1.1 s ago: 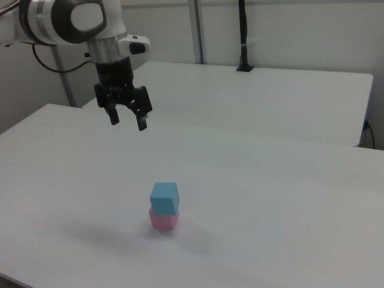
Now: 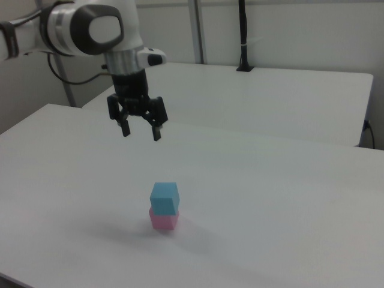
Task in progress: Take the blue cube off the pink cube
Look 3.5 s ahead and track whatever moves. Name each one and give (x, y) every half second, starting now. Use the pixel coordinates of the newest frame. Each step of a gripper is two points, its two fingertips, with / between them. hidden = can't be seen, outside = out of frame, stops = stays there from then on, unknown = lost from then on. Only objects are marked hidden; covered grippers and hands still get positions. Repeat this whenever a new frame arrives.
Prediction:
blue cube: (164, 199) (164, 199) (163, 199) (177, 178) (198, 173) (219, 182) (236, 188) (236, 188)
gripper: (157, 139)/(129, 136) (180, 169)/(150, 168) (175, 193)/(146, 194) (182, 188)/(164, 188) (218, 172)/(201, 170) (246, 192)/(230, 190) (252, 171)/(226, 168) (171, 128)/(148, 121)

